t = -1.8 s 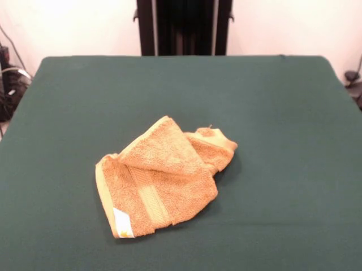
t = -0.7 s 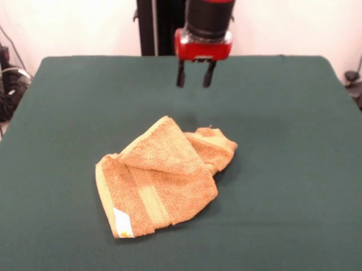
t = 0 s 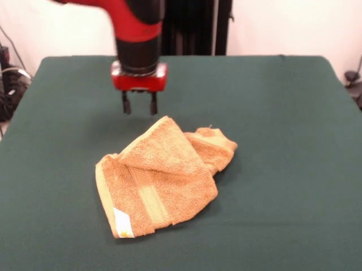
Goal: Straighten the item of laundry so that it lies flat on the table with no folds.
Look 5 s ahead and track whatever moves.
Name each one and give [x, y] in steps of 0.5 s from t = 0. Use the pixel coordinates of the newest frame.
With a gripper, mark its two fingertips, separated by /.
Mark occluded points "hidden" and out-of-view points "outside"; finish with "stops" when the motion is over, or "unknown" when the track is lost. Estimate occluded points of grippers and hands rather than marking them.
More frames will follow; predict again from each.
gripper: [151, 113]/[132, 112] [135, 120]/[118, 121] [133, 119]/[118, 121] [141, 121]/[128, 125] [171, 124]/[157, 131] [178, 134]/[164, 140] [173, 137]/[159, 144] [147, 116]/[132, 124] [131, 100]/[116, 108] [131, 97]/[116, 106] [138, 105]/[123, 113]

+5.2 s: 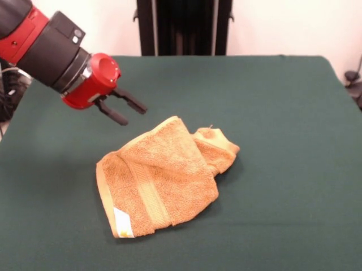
orange towel: [165, 176] [165, 176] [165, 176] [165, 176] [165, 176] [165, 176] [168, 176] [167, 176] [158, 182] [141, 191] [140, 191]
gripper: [141, 112]/[127, 120] [146, 128]/[132, 135] [157, 141]/[143, 148] [169, 146]/[157, 151] [164, 152]/[164, 152] [153, 148]/[153, 148] [196, 123]/[196, 123] [229, 136]/[229, 136] [213, 156]/[213, 156] [198, 168]/[196, 165] [199, 167]/[196, 165]

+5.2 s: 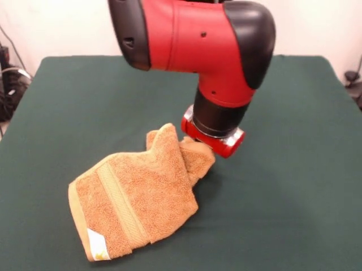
orange towel: [140, 191] [141, 191] [141, 191] [141, 191] [141, 191] [141, 191] [142, 191] [150, 192] stops
gripper: [200, 166]/[197, 164] [203, 150]/[196, 145] [215, 119]/[197, 108] [200, 121]/[180, 110] [194, 141]/[172, 132] [146, 148]/[121, 142] [141, 178]/[116, 174] [160, 200]/[137, 197] [158, 203]/[135, 200] [146, 205]/[138, 203] [142, 205]/[141, 205]

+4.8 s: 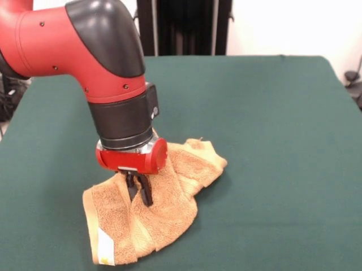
orange towel: [149, 195] [157, 188] [187, 147] [206, 105] [194, 106] [187, 111] [187, 111] [187, 111] [187, 111] [188, 111] [193, 110]
gripper: [142, 205]/[141, 205] [149, 196]/[148, 196] [182, 143]/[181, 143] [204, 99]/[202, 99] [217, 31]/[198, 30] [216, 22]/[194, 21] [204, 43]/[183, 41] [174, 73]/[155, 73] [154, 104]/[140, 107] [159, 108]/[147, 112] [170, 107]/[161, 111]

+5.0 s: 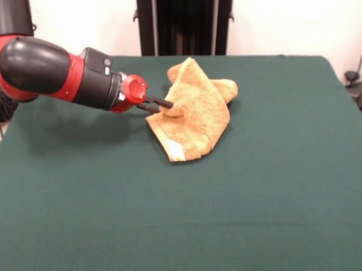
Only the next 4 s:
orange towel: [193, 110] [195, 111] [197, 113] [197, 114] [196, 114] [195, 114] [195, 114] [198, 115] [215, 124]
gripper: [169, 107]/[160, 111] [170, 110]/[170, 110] [174, 115]/[174, 115] [175, 119]/[175, 119] [173, 118]/[173, 118] [170, 117]/[170, 117] [171, 116]/[171, 116] [179, 115]/[179, 115] [191, 122]/[191, 122]

